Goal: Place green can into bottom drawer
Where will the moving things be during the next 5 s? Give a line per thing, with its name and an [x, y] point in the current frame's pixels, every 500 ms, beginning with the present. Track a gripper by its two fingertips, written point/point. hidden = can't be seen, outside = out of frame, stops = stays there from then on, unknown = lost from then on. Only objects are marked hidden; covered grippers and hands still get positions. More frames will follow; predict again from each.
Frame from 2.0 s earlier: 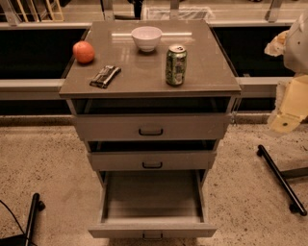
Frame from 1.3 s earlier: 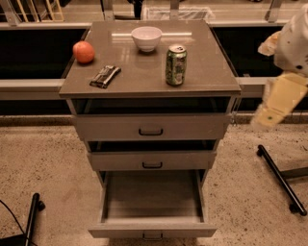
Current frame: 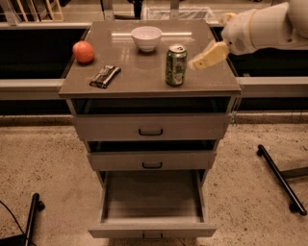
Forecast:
green soda can: [176, 65] [176, 65] [175, 65] [173, 64] [172, 65] [173, 65] [176, 65] [175, 72] [177, 83] [182, 95] [192, 126]
robot gripper: [191, 65]/[220, 19] [180, 61]/[208, 21] [170, 58]/[191, 29] [161, 56]/[171, 39] [158, 56]/[164, 44] [159, 57]/[164, 44] [161, 58]/[167, 42] [161, 66]/[166, 50] [164, 77]/[170, 61] [170, 91]/[175, 75] [181, 123]/[183, 108]

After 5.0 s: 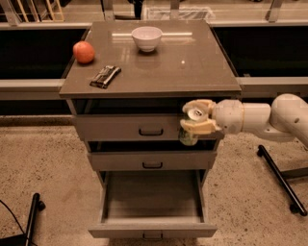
green soda can: [192, 126] [190, 134] [187, 153] [190, 163] [190, 166] [186, 173] [181, 189] [177, 197] [172, 205] [170, 206] [171, 210]
robot gripper: [181, 123]/[183, 108] [179, 132]/[182, 117] [176, 153]/[180, 138] [180, 163]/[183, 149] [180, 167]/[183, 153] [178, 174]/[180, 161] [173, 190]/[176, 178] [170, 199]/[172, 188] [166, 207]/[167, 195] [163, 208]/[165, 197] [163, 216]/[167, 190]

